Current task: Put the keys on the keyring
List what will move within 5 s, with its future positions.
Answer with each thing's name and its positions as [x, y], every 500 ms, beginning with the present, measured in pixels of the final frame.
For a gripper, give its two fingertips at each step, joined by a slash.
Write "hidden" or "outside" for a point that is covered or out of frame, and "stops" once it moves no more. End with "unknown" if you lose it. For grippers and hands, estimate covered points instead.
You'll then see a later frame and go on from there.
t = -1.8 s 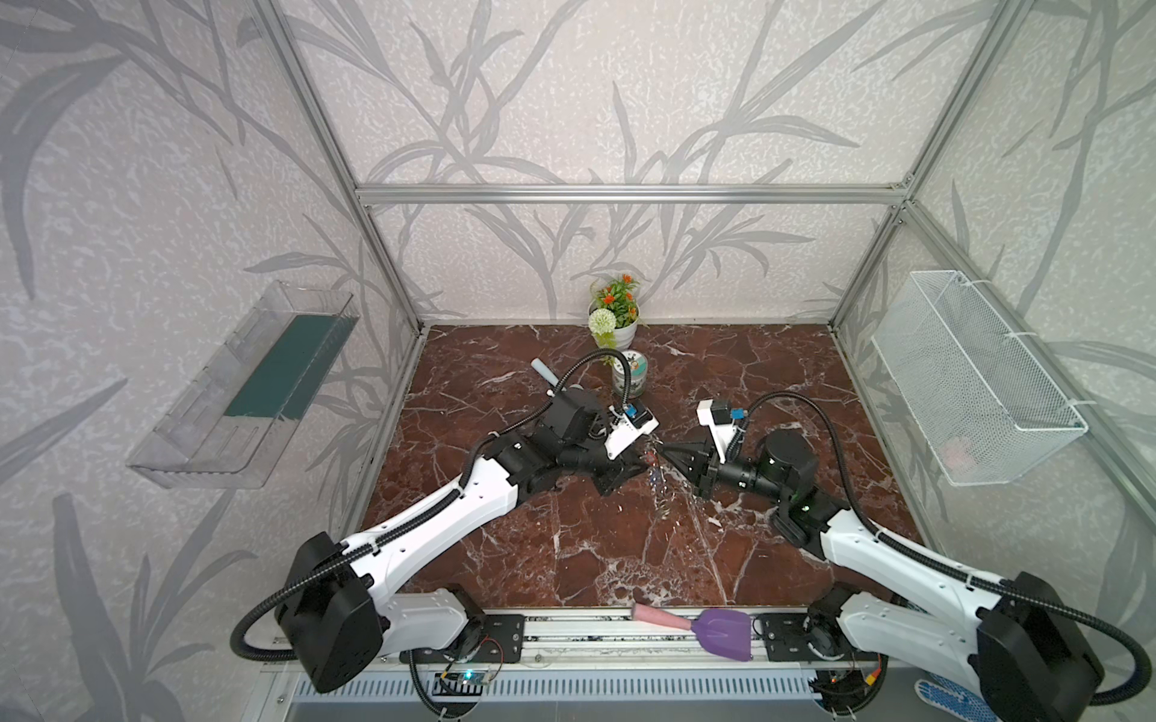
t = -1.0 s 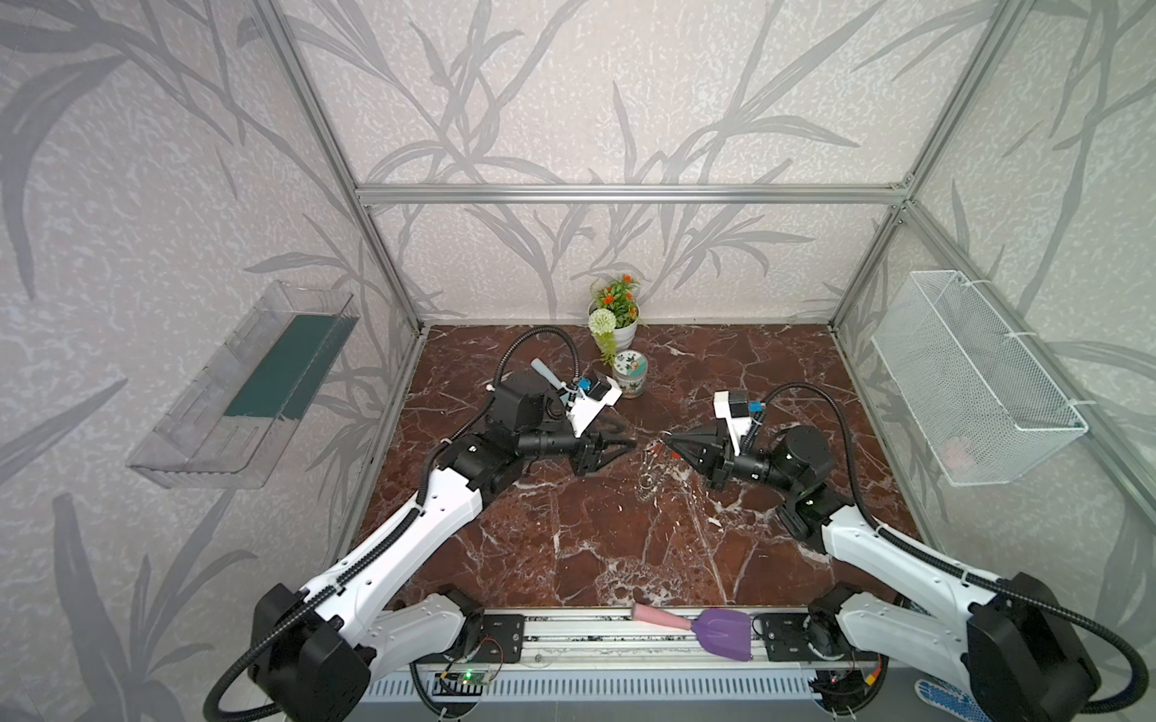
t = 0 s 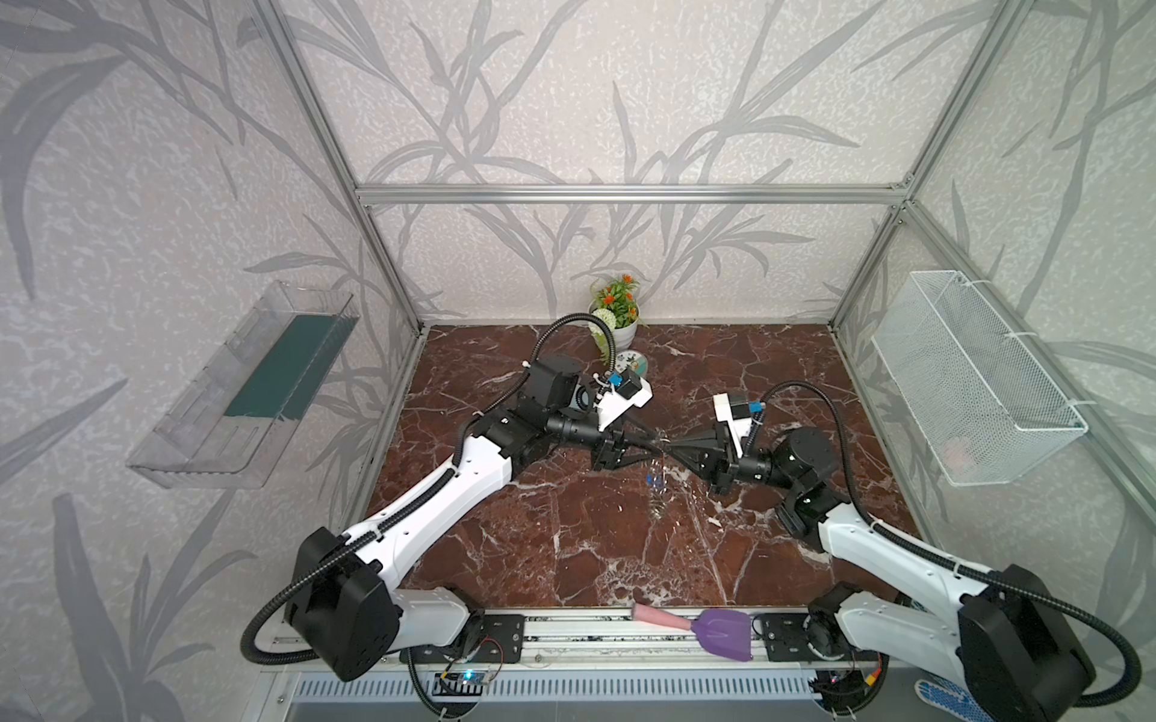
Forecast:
right gripper: [663, 448]/[663, 442] [660, 448]/[660, 442] [657, 446]/[657, 440] [683, 453]/[685, 431] [670, 449]/[674, 433] [663, 451]/[663, 442] stops

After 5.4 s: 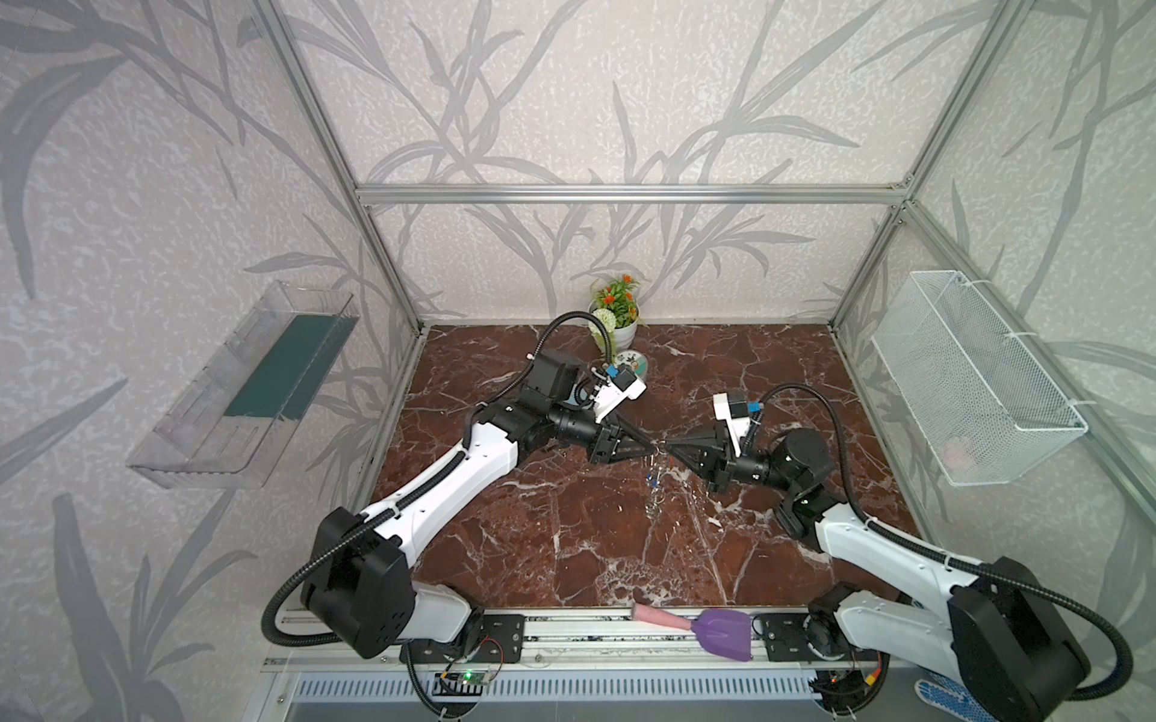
left gripper: [650, 453]/[654, 446] [651, 454]/[655, 447] [652, 456]/[657, 447] [654, 457]/[658, 448] [652, 456]/[657, 447] [629, 448]/[630, 440] [641, 452]/[645, 445] stops

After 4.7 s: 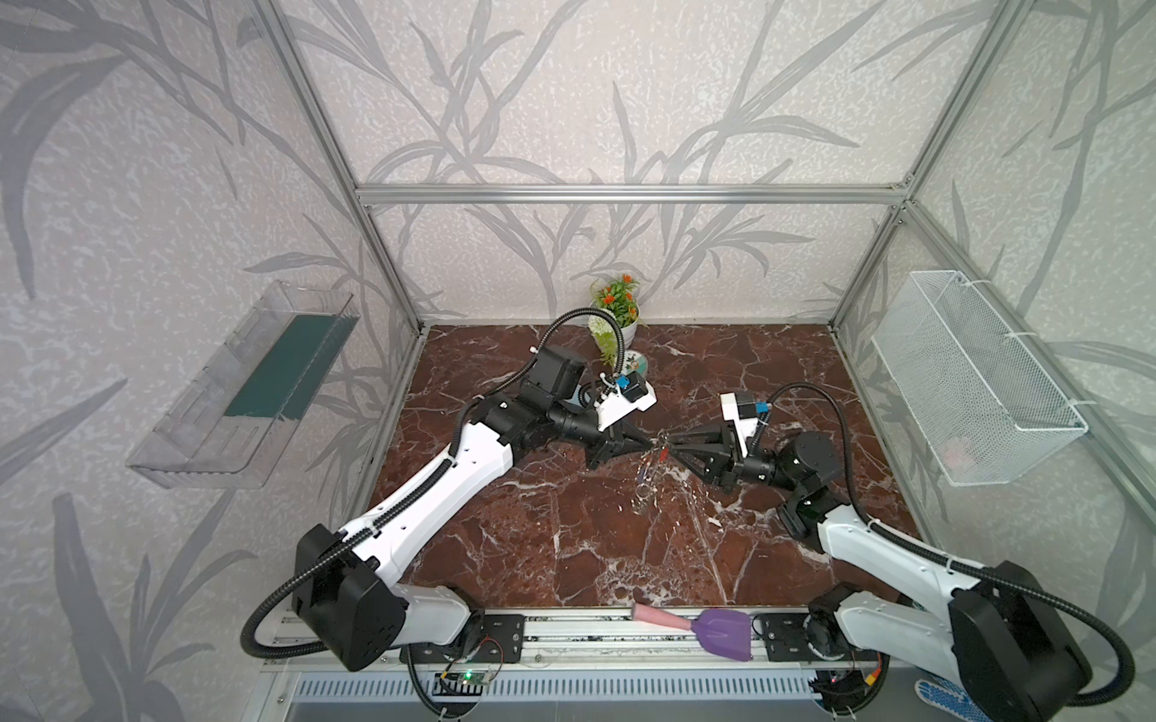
left gripper: [652, 446]/[652, 440] [654, 455]/[654, 450] [655, 459]/[655, 453] [656, 460]/[656, 455] [640, 457]/[640, 452] [633, 464]/[632, 459] [643, 475]/[641, 469] [654, 478]/[652, 472] [654, 466]/[651, 457] [648, 461]/[646, 453] [641, 462]/[638, 453]
right gripper: [670, 451]/[670, 435] [667, 459]/[671, 443] [659, 461]/[662, 450] stops

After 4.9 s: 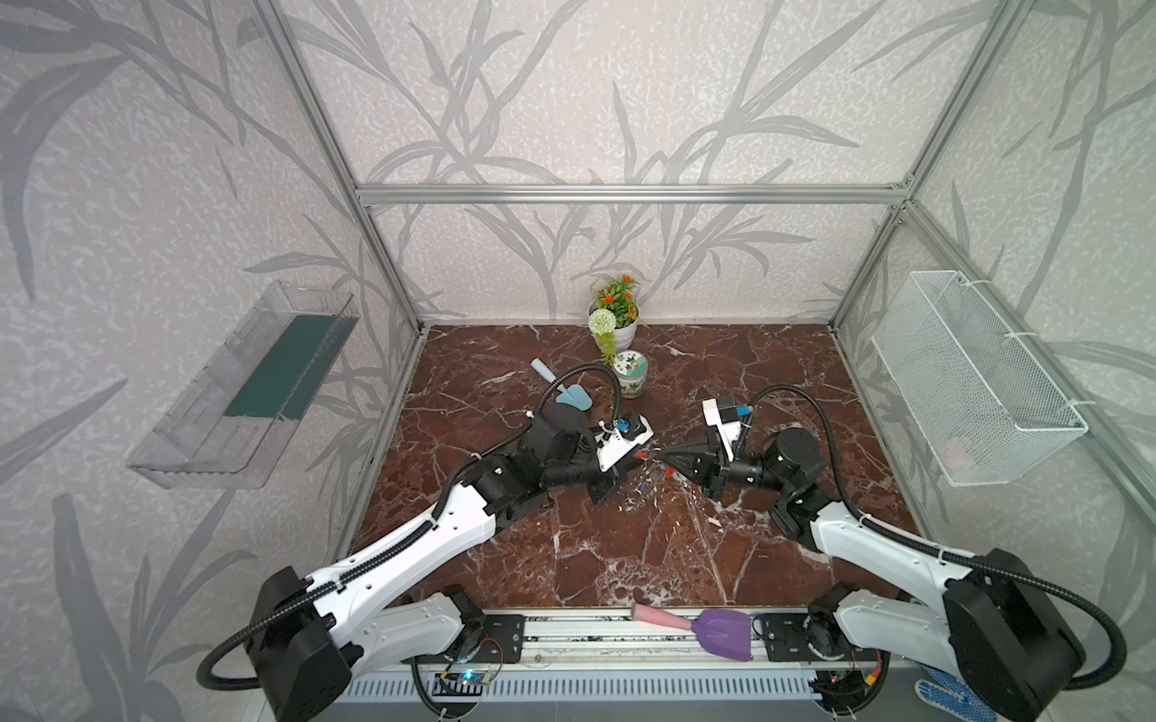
metal disc with keyrings: [641, 482] [650, 490] [654, 491] [654, 489] [651, 484] [633, 469] [610, 462] [614, 471] stops
blue-headed key: hidden [650, 487] [652, 492] [652, 491] [651, 484] [632, 471] [610, 469] [620, 482] stops
red-headed key: [668, 473] hidden hidden hidden [650, 467] hidden hidden [627, 475] stops
left gripper: [641, 462]/[638, 453] [641, 462]/[638, 455] [640, 464]/[636, 455] [639, 469]/[636, 460] [620, 475]/[625, 464] [589, 480]/[605, 446] [580, 485]/[601, 442] [581, 471]/[597, 427] [563, 445]/[563, 414] [465, 459]/[462, 435] [432, 464]/[430, 444]
right gripper: [654, 455]/[654, 449] [652, 457]/[652, 451] [650, 455]/[650, 450] [650, 457]/[650, 451] [657, 450]/[657, 444] [641, 437]/[641, 432] [627, 446]/[627, 441] [656, 434]/[670, 423] [713, 442]/[711, 410] [757, 455]/[762, 424] [760, 466]/[760, 444]

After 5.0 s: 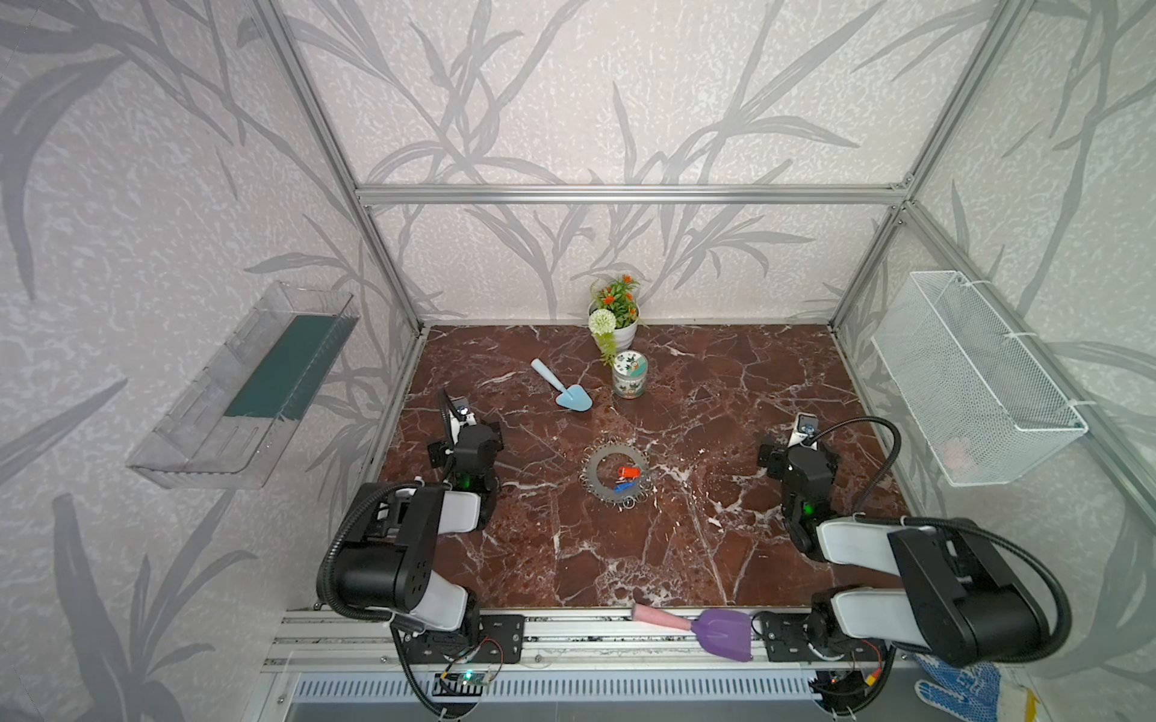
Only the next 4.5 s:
right gripper: [760, 466]/[760, 444] [750, 449]/[750, 425] stops

